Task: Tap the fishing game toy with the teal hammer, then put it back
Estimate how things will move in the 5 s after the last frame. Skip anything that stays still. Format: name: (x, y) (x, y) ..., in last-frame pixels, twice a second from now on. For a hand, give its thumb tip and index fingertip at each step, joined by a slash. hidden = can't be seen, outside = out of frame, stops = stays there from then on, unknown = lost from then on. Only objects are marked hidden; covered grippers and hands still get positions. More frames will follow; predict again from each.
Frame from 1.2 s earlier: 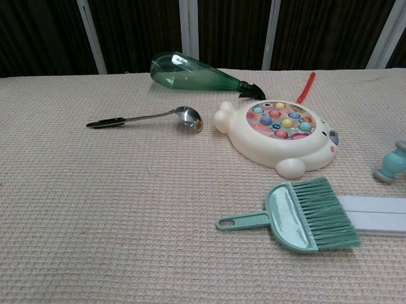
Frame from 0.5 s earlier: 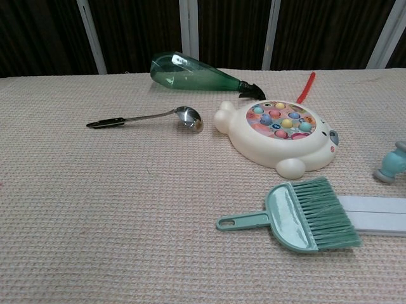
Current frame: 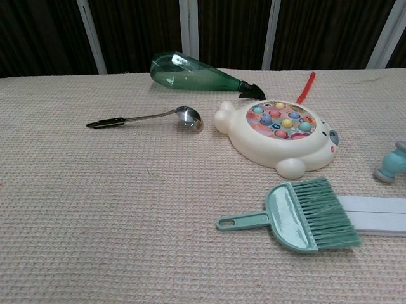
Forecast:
teal toy hammer: (401, 163) (401, 163) (401, 163) (401, 163) (403, 168) (402, 163) (400, 154) (372, 118) (337, 97) (324, 107) (317, 106)
five-fingered robot hand: outside (405, 155)/(400, 134) (405, 163)/(400, 142) (405, 166)/(402, 145) (405, 174)/(402, 156) (405, 173)/(403, 158) (405, 163)/(398, 155) (389, 130)/(369, 116) (364, 108)/(333, 91) (349, 115)/(319, 101) (342, 114)/(312, 100)

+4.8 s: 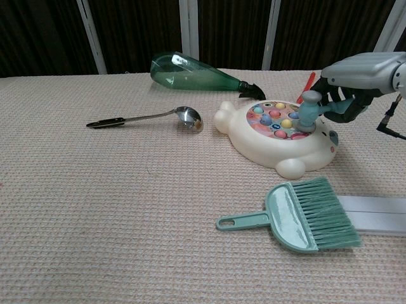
teal toy hammer: (320, 110) (312, 99) (314, 97) (330, 85) (360, 98) (384, 126) (392, 139) (395, 143) (398, 145) stops
five-fingered robot hand: (345, 118)/(315, 104) (335, 106)/(305, 93) (335, 104)/(306, 90) (352, 94)/(324, 79) (384, 110)/(354, 94) (404, 137)/(379, 122) (405, 147)/(389, 134) (405, 151)/(391, 136) (405, 152)/(390, 136) (405, 152)/(379, 129) (405, 150)/(375, 126)

